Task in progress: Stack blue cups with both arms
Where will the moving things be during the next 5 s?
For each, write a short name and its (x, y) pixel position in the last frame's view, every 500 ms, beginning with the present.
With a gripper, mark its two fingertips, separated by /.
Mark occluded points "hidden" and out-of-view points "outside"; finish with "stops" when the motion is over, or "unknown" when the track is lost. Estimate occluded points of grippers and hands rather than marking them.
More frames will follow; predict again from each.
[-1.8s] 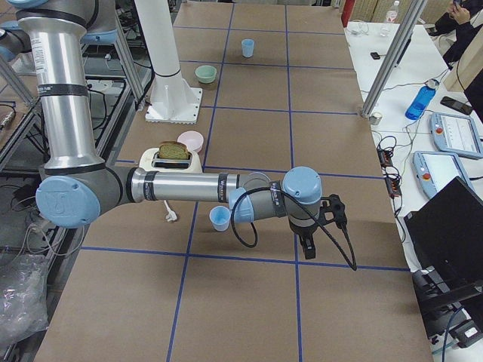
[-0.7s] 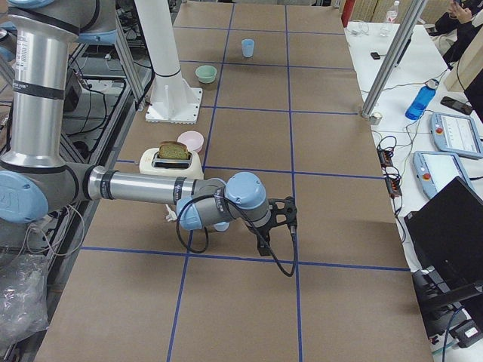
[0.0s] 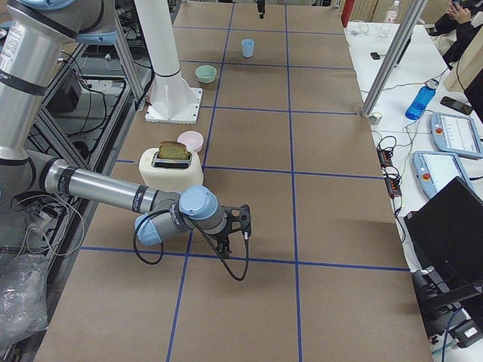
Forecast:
light blue cup: (248, 48) (248, 48) (248, 48) (248, 48) (248, 48) (248, 48) (249, 49) (255, 52) (254, 59) (253, 66) (252, 69)
robot's left gripper: (259, 18)/(258, 22) (253, 31)/(251, 36) (251, 37)/(248, 43) (248, 40)/(246, 46) (247, 42)/(245, 47) (247, 46)/(246, 48) (247, 49)/(247, 49) (252, 52)/(252, 52) (253, 59)/(253, 59) (250, 66)/(250, 66) (250, 67)/(250, 67)
robot's right gripper: (229, 226)/(230, 251) (223, 223)/(225, 248) (226, 217)/(227, 242) (227, 216)/(228, 240) (227, 215)/(228, 240) (227, 215)/(228, 239) (227, 215)/(228, 239) (227, 216)/(228, 240) (229, 214)/(230, 237) (227, 215)/(229, 237) (222, 214)/(224, 236)

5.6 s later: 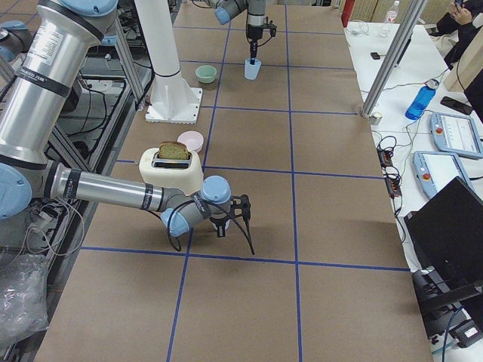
light blue cup: (220, 218) (224, 213) (246, 201) (262, 188) (274, 174) (287, 161) (287, 161) (288, 160) (288, 146) (286, 121) (284, 98)
light blue cup: (252, 69) (253, 72) (252, 83) (253, 90) (254, 95) (255, 100) stops
robot's left gripper: (250, 67)/(250, 68) (250, 70)/(250, 70) (250, 81)/(250, 82) (253, 92)/(253, 92) (253, 95)/(253, 96) (253, 97)/(253, 97) (252, 98)/(252, 98) (253, 97)/(253, 101) (254, 87)/(254, 93) (267, 62)/(267, 66) (281, 30)/(279, 33)
robot's right gripper: (221, 221)/(222, 231) (226, 220)/(226, 221) (247, 207)/(247, 207) (273, 189)/(273, 189) (285, 171)/(285, 172) (288, 167)/(288, 167) (288, 166)/(288, 167) (288, 166)/(288, 167) (294, 153)/(294, 153) (295, 124)/(295, 125) (282, 102)/(282, 103)

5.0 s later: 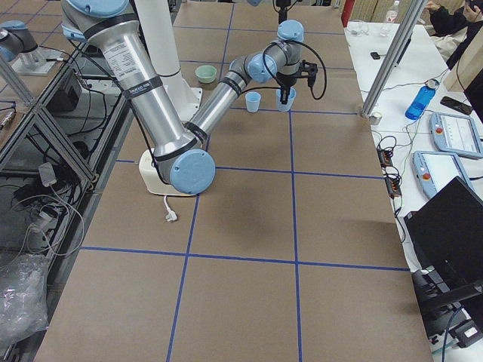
light blue cup: (285, 100) (273, 87) (268, 85) (263, 85) (259, 84) (256, 86) (254, 88) (253, 92) (253, 96) stops
robot's left gripper: (280, 32)/(278, 36) (286, 13)/(283, 18) (284, 9)/(280, 14) stops
robot's right gripper: (284, 103)/(284, 104) (270, 90)/(270, 91) (263, 79)/(263, 80) (258, 81)/(258, 82) (257, 86)/(256, 87) (254, 91)/(254, 91) (252, 92)/(252, 92) (251, 91)/(250, 91) (250, 91)/(250, 91) (250, 88)/(250, 91) (264, 76)/(262, 89)

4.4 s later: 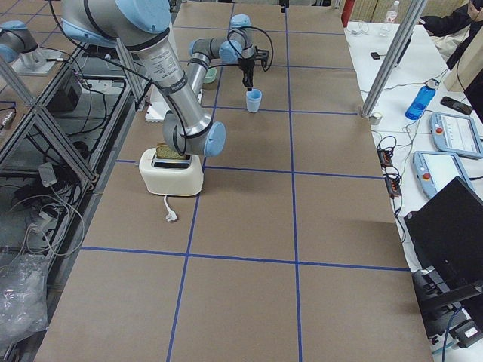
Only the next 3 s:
robot's left gripper: (282, 11)/(279, 16) (282, 11)/(278, 16) (282, 11)/(278, 15) (283, 5)/(279, 9) (283, 3)/(279, 6) stops
robot's right gripper: (250, 89)/(250, 91) (258, 78)/(256, 90) (291, 83)/(292, 98) (310, 121)/(315, 138) (314, 165)/(321, 187) (309, 186)/(316, 210) (303, 204)/(309, 229)

